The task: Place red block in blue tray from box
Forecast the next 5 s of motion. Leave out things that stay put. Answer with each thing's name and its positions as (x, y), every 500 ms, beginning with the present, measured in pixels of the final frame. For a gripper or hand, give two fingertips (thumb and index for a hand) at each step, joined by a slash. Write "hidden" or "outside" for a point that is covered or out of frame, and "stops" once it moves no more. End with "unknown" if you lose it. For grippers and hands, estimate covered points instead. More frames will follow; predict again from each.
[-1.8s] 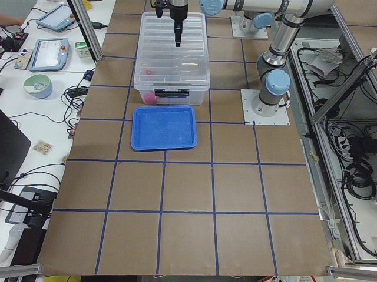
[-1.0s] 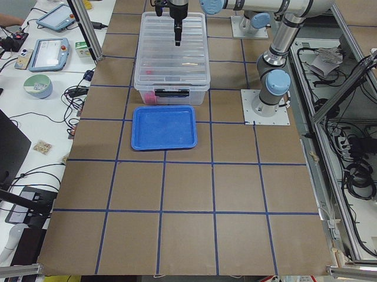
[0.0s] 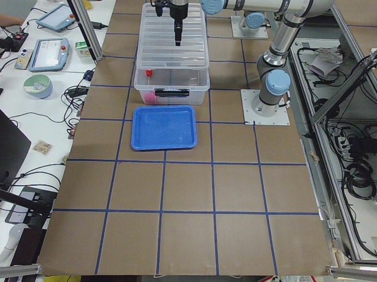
clear plastic box lid: (173, 35) (173, 32) (173, 28) (173, 25) stops
human hand: (22, 23)/(25, 22) (22, 23)/(25, 22) (22, 23)/(25, 22) (22, 23)/(25, 22) (22, 23)/(25, 22) (22, 23)/(25, 22) (22, 23)/(25, 22) (22, 23)/(25, 21) (23, 23)/(25, 20) (26, 18)/(28, 14) (27, 16)/(29, 12)
robot's left gripper: (178, 46)/(178, 34) (178, 47)/(179, 35) (178, 52)/(179, 40) (181, 64)/(183, 52) (182, 77)/(186, 66) (182, 83)/(186, 71) (182, 88)/(185, 76) (183, 92)/(185, 80) (180, 95)/(182, 84) (178, 95)/(179, 87) (175, 94)/(177, 86)
robot's right gripper: (174, 9)/(175, 1) (174, 3)/outside outside outside outside outside stops

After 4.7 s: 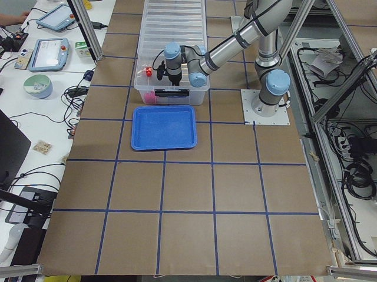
clear plastic box lid: (173, 25) (173, 25) (173, 25) (173, 25) (173, 25) (173, 25) (173, 25) (173, 29) (173, 34) (173, 39) (173, 44)
red block: hidden hidden hidden hidden (168, 69) (167, 86) (163, 120) (164, 125) (164, 129) stops
robot's left gripper: (177, 95)/(178, 87) (175, 94)/(176, 86) (174, 90)/(175, 85) (174, 77)/(174, 73) (169, 73)/(170, 68) (167, 97)/(168, 92) (164, 124)/(165, 119) (165, 132)/(166, 126) (164, 121)/(167, 107) (162, 76)/(166, 62) (168, 46)/(170, 35)
robot's right gripper: outside outside outside outside outside outside outside outside (178, 4)/outside (177, 10)/(175, 3) (177, 12)/(175, 5)

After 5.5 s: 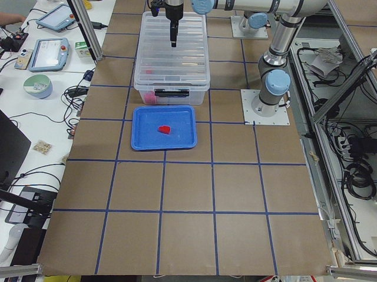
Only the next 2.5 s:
robot's right gripper: (174, 0)/outside outside outside stops

